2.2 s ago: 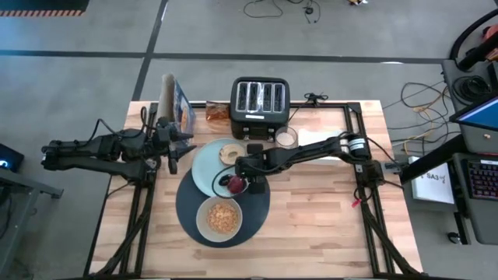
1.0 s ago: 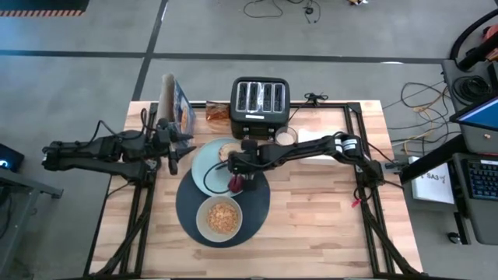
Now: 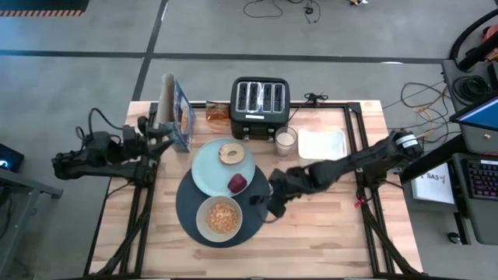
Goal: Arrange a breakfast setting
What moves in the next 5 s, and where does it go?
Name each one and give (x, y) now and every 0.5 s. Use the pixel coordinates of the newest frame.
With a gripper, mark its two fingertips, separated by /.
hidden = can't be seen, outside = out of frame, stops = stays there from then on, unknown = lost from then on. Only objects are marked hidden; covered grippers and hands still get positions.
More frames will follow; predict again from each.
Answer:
metal spoon: (264, 208) (261, 210) (259, 212) (258, 214) (252, 212) (248, 212) (253, 206) (257, 208) (251, 209) stops
robot's left gripper: (174, 131)/(175, 139) (172, 131)/(173, 140) (172, 131)/(173, 139) (178, 135)/(177, 143) (185, 138)/(183, 146) (185, 137)/(183, 145) (187, 137)/(186, 144) (191, 138)/(190, 146) stops
robot's right gripper: (270, 194)/(270, 194) (267, 201)/(267, 201) (258, 215)/(261, 214) (265, 218)/(267, 215) (250, 218)/(250, 218) (244, 202)/(244, 201) (246, 198)/(246, 198) (258, 201)/(258, 201) (254, 212)/(254, 212) (243, 204)/(243, 204) (250, 192)/(250, 192)

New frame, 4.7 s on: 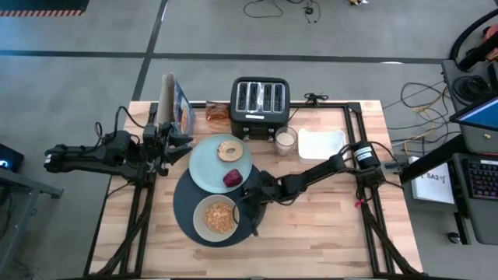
amber cup: (218, 111) (218, 111) (218, 111) (218, 111) (218, 111) (218, 111) (218, 111) (220, 111) (213, 111) (204, 112) (204, 113)
blue cereal box: (177, 114) (177, 114) (177, 114) (177, 114) (176, 115) (173, 115) (164, 116) (169, 115) (171, 115) stops
robot's left gripper: (194, 140)/(193, 147) (194, 139)/(193, 147) (206, 129)/(209, 138) (210, 89)/(216, 95) (208, 98)/(214, 103) (205, 102)/(211, 105) (206, 111)/(212, 113) (212, 111)/(214, 112) (206, 109)/(206, 109) (202, 118)/(202, 118) (202, 117)/(205, 120)
robot's right gripper: (244, 196)/(244, 196) (248, 191)/(248, 191) (257, 176)/(257, 176) (273, 149)/(273, 149) (281, 145)/(281, 145) stops

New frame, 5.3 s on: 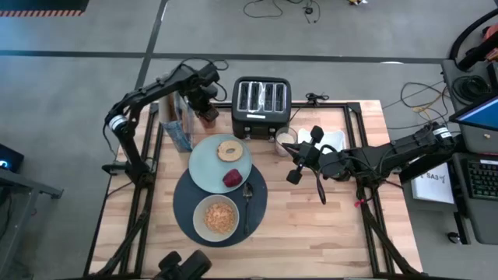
robot's left gripper: (203, 113)/(207, 116) (214, 114)/(217, 119) (195, 159)/(193, 166) (182, 156)/(181, 163) (194, 163)/(193, 170) (198, 161)/(198, 165) (200, 163)/(200, 166) stops
robot's right gripper: (282, 144)/(282, 144) (276, 151)/(276, 151) (285, 155)/(285, 155) (302, 152)/(302, 152) (310, 156)/(310, 155) (311, 158)/(311, 158) (308, 164)/(308, 164) (308, 164)/(308, 164) (314, 178)/(314, 178) (316, 184)/(315, 184) (315, 184)/(315, 184)

